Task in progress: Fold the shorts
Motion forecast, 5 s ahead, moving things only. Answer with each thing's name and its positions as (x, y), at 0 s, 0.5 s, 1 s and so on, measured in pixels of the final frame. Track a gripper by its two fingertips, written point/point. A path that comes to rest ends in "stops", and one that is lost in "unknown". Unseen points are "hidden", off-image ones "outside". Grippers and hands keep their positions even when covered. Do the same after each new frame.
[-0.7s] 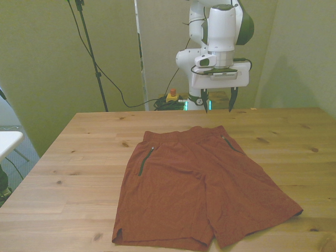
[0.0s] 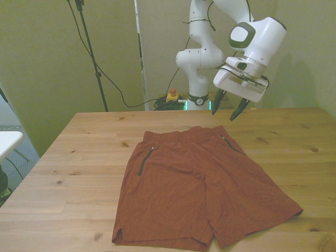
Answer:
rust-orange shorts: (195, 194) (195, 194) (195, 194) (195, 194) (195, 194) (195, 194) (194, 192) (190, 187) (183, 185) (173, 185) (171, 185)
gripper: (214, 113)/(231, 118) (212, 114)/(224, 122) (216, 122)/(226, 129) (209, 125)/(221, 132) (211, 127)/(219, 133) (214, 130)/(217, 132) (218, 129)/(218, 129) (210, 107)/(210, 107) (171, 106)/(171, 106) (144, 127)/(144, 127) (139, 126)/(146, 130)

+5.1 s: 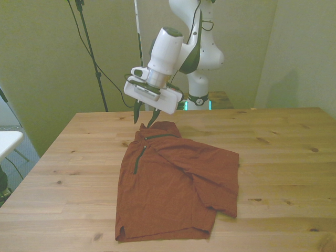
rust-orange shorts: (171, 185) (171, 185) (171, 185) (171, 185) (171, 185) (171, 185) (171, 185) (170, 185) (165, 187) (161, 188) (161, 189)
gripper: (138, 124)/(146, 128) (198, 121)/(215, 128) (222, 140)/(232, 147) (220, 146)/(231, 154) (215, 149)/(227, 157) (214, 154)/(221, 159) (218, 158)/(219, 159) (205, 144)/(205, 144) (159, 138)/(159, 138) (122, 146)/(122, 146) (108, 129)/(113, 131)

